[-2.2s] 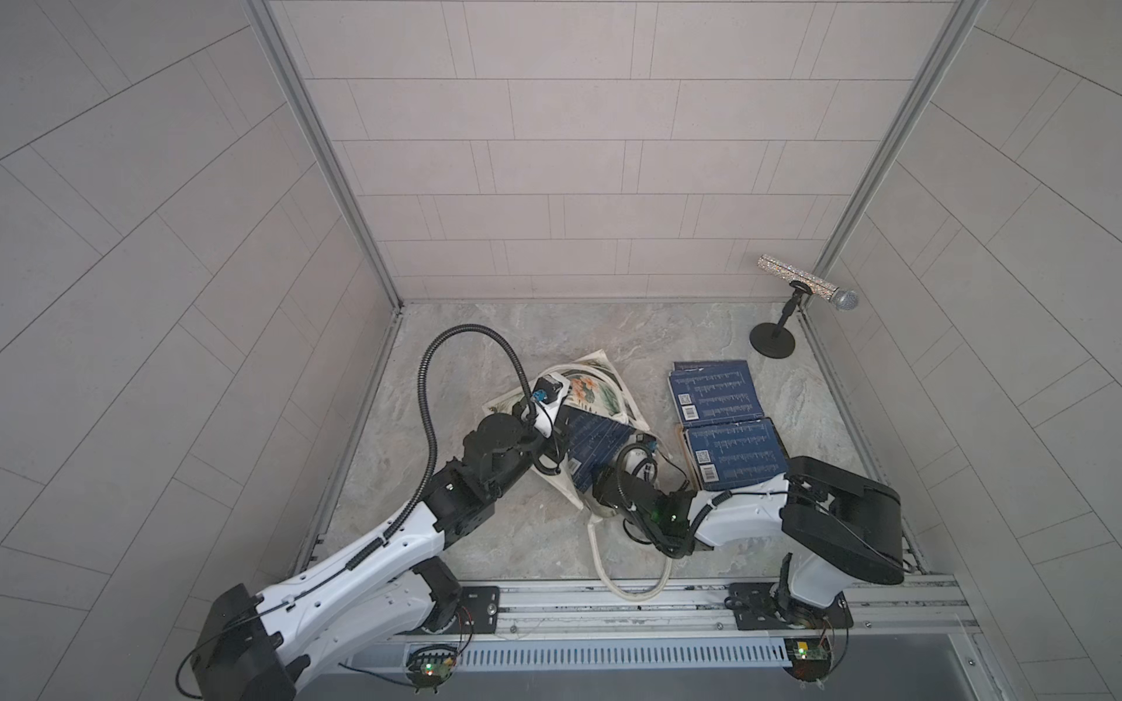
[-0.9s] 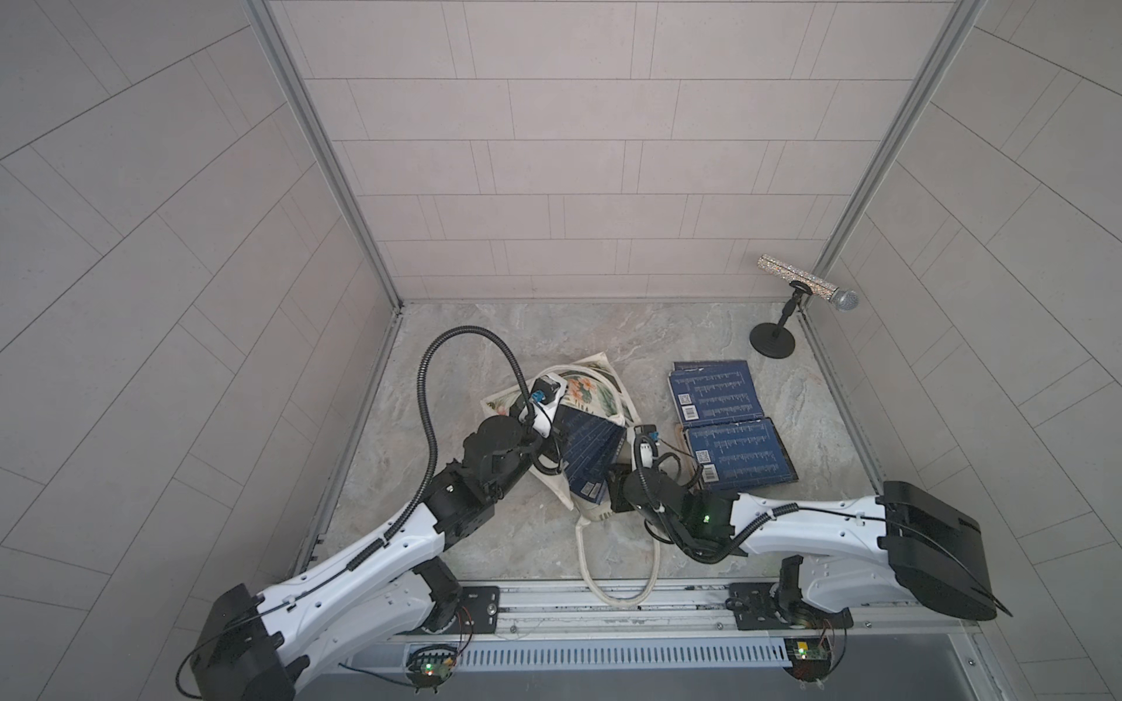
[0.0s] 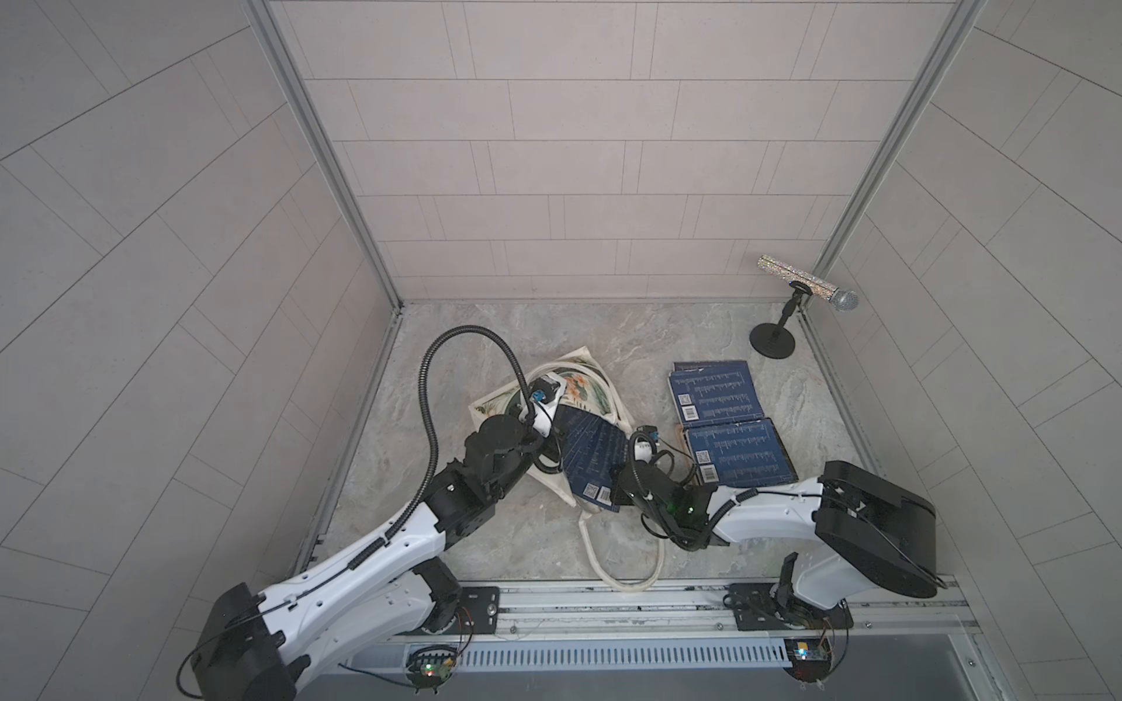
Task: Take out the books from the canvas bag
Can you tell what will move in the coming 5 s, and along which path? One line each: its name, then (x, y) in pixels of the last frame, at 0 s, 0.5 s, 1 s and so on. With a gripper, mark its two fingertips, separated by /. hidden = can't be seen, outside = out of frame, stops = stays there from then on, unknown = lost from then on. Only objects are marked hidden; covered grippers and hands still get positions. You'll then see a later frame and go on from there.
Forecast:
dark blue book: (593, 457) (607, 473) (680, 422) (737, 378) (737, 383) (726, 395) stops
right gripper: (612, 485)/(610, 496) (614, 484)/(616, 494) (683, 440)/(684, 451) (730, 396)/(727, 406) (728, 392)/(723, 402) (722, 394)/(718, 406) (717, 391)/(715, 405) (718, 387)/(715, 403) (716, 395)/(716, 413) (704, 399)/(705, 416) (682, 407)/(683, 430)

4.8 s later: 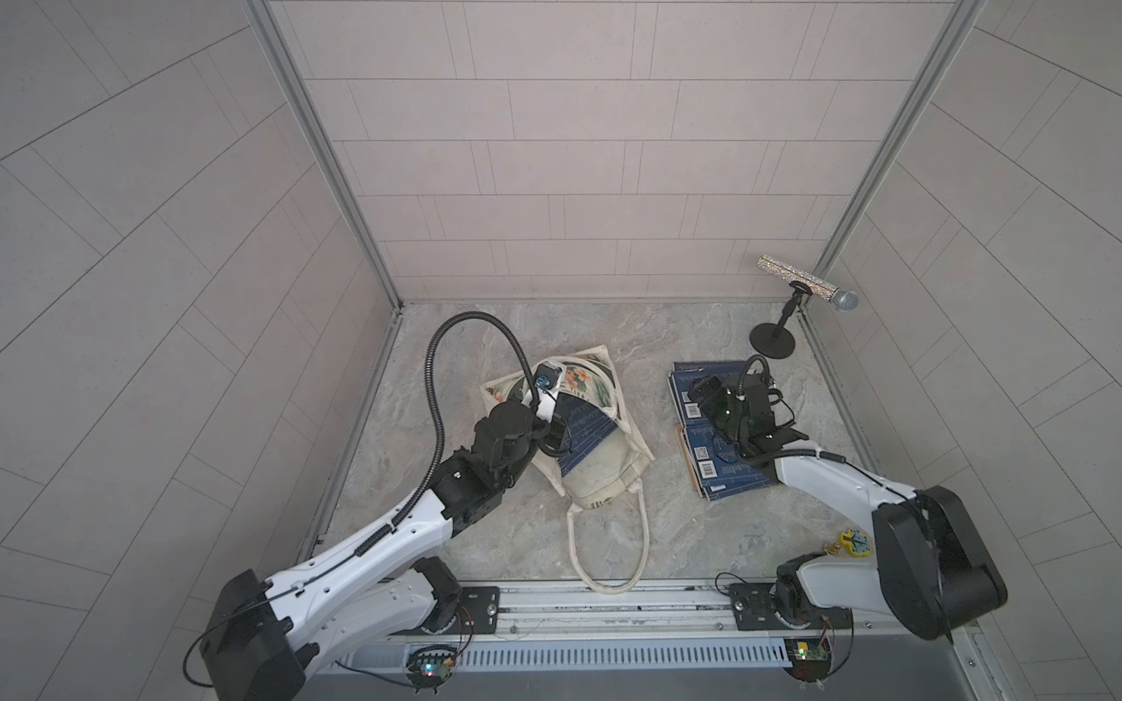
dark blue book: hidden hidden hidden hidden hidden hidden (580, 422) (589, 438) stops
right gripper: (694, 386)/(691, 401) (658, 451)/(668, 487) (592, 501)/(599, 542) (569, 470)/(575, 502) (571, 456)/(575, 482) (567, 424)/(568, 449) (576, 432)/(578, 456) (594, 453)/(594, 473) (599, 462)/(600, 481) stops

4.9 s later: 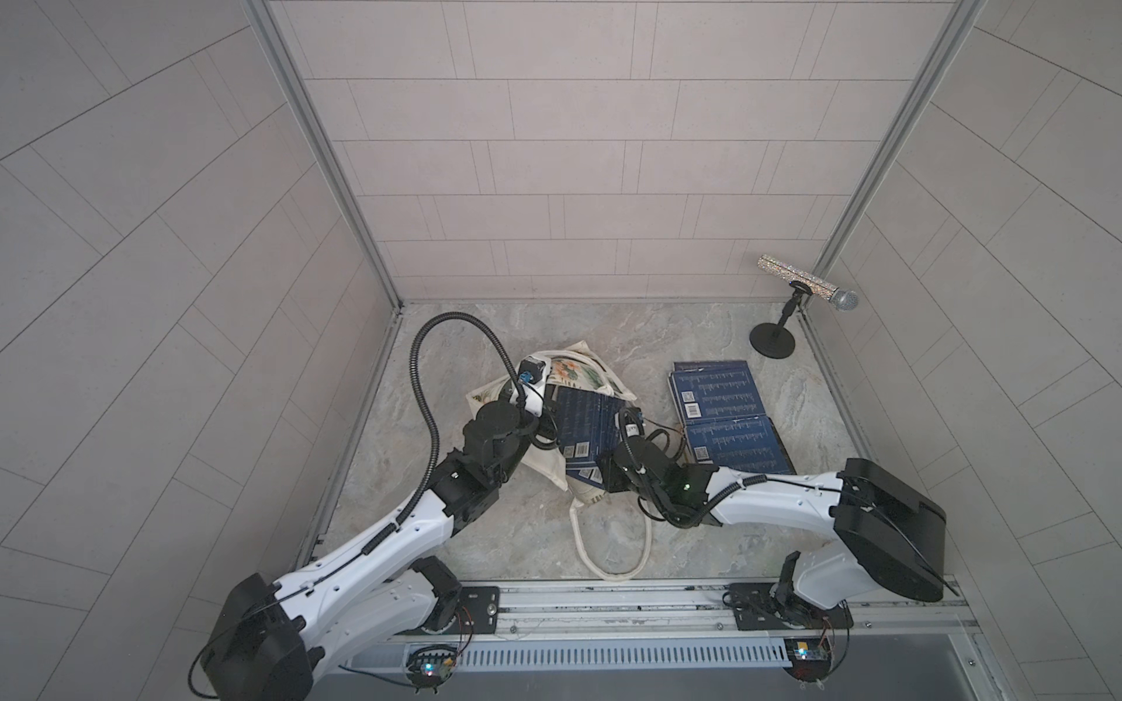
dark blue book: (593, 443) (593, 443) (590, 443) (591, 447) (610, 440) (610, 433) (615, 439) (708, 379) (759, 413) (751, 435) (743, 446)
right gripper: (598, 459)/(601, 482) (598, 464)/(603, 487) (602, 470)/(606, 489) (607, 475)/(610, 489) (621, 470)/(624, 478) (626, 463)/(629, 471) (639, 472)/(643, 479) (710, 431)/(712, 441) (739, 448)/(736, 458) (732, 459)/(727, 470) (726, 456)/(724, 477)

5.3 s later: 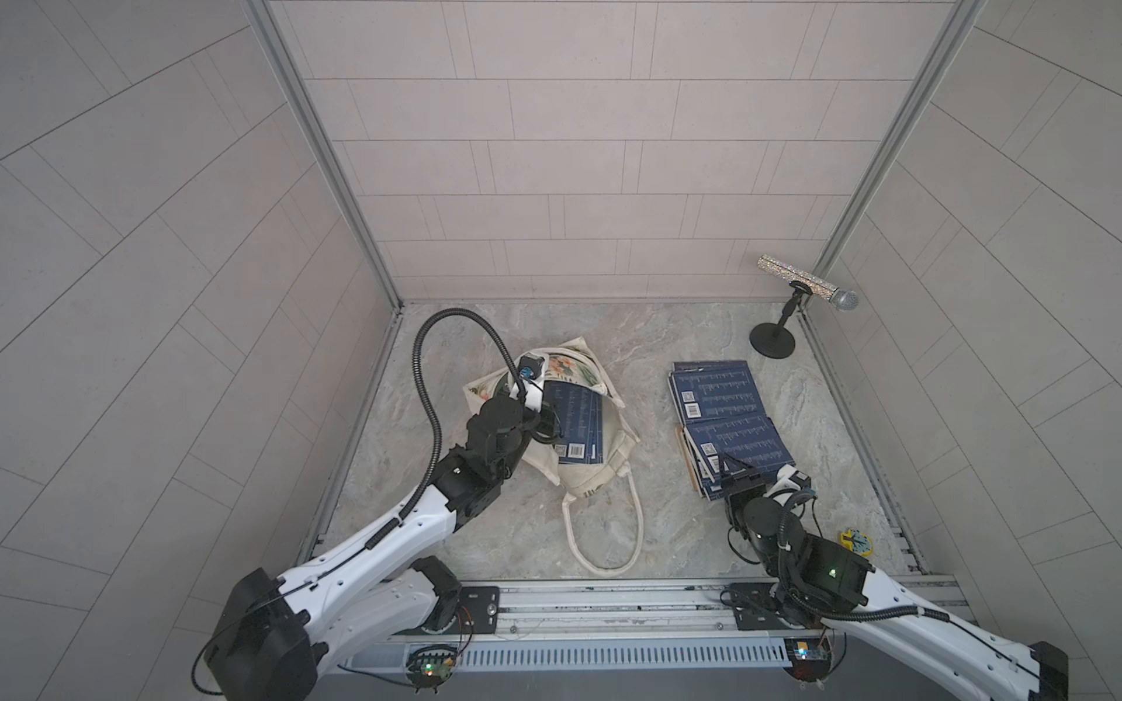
right gripper: (722, 454)/(722, 480) (712, 454)/(713, 479) (647, 463)/(655, 492) (571, 486)/(583, 519) (574, 461)/(578, 486) (570, 445)/(574, 469) (563, 440)/(568, 468) (566, 445)/(573, 470) (576, 444)/(583, 470) (583, 443)/(590, 469) (569, 441)/(573, 463)

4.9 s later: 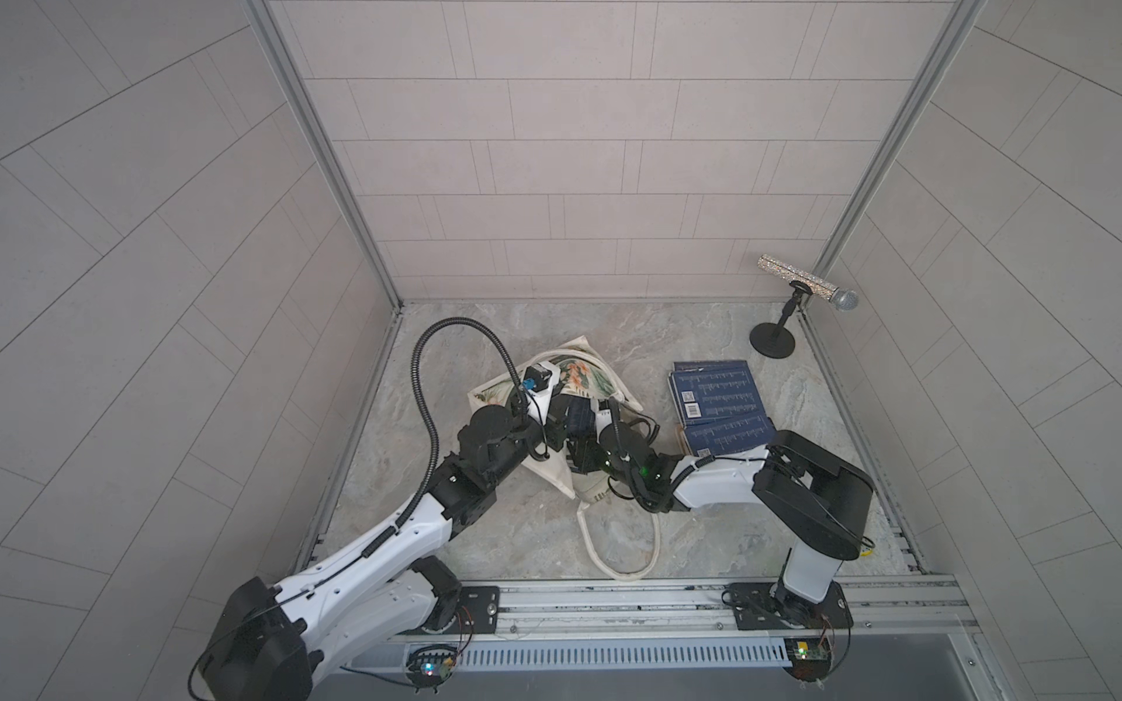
dark blue book: (572, 424) (581, 433) (605, 429) (695, 389) (715, 390) (734, 391) (732, 392) (724, 394) (717, 396) stops
right gripper: (568, 440)/(572, 463) (582, 450)/(586, 463) (622, 448)/(625, 457) (708, 418)/(709, 429) (717, 414)/(715, 424) (726, 409)/(721, 420) (723, 405)/(718, 419) (717, 401)/(713, 419) (711, 397)/(708, 419) (637, 442)/(642, 476) (578, 468)/(587, 502)

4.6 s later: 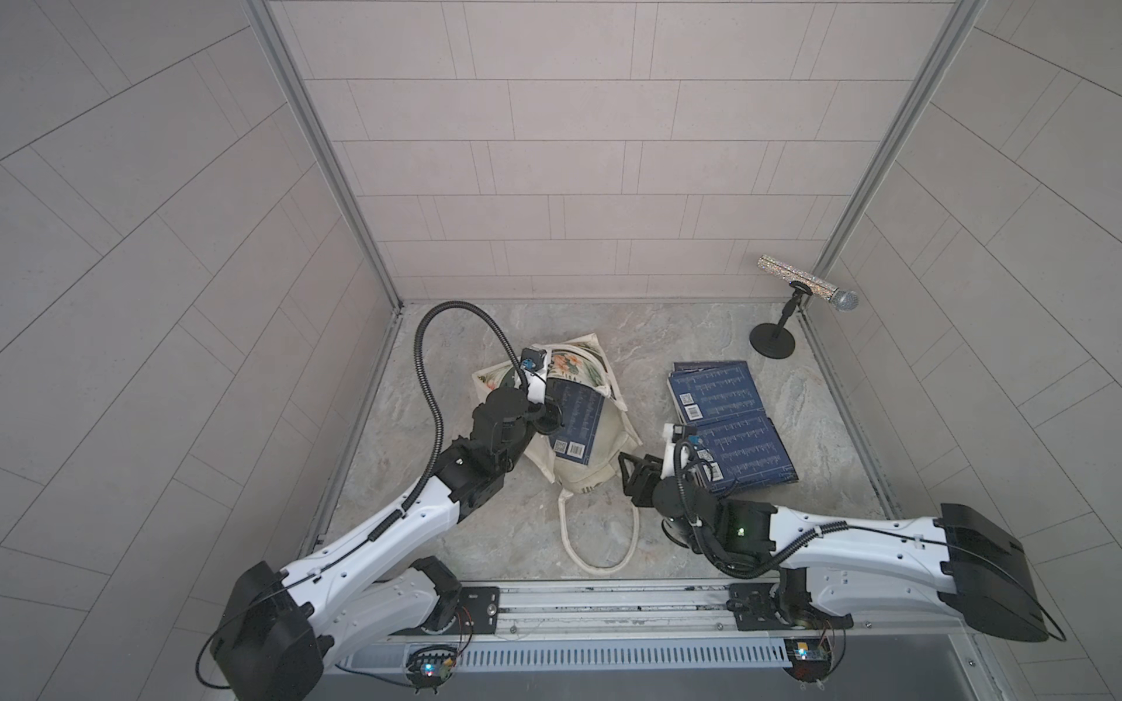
dark blue book: (575, 421) (580, 429) (580, 428) (588, 424) (593, 420) (586, 415) (579, 413) (574, 410) (579, 416) (584, 423) (653, 402)
right gripper: (619, 454)/(626, 491) (568, 471)/(577, 505) (577, 464)/(580, 491) (589, 449)/(592, 474) (598, 436)/(601, 461) (591, 432)/(599, 458) (583, 428)/(593, 454) (576, 424)/(583, 445) (589, 430)/(594, 447) (601, 437)/(605, 448) (666, 421)/(668, 431)

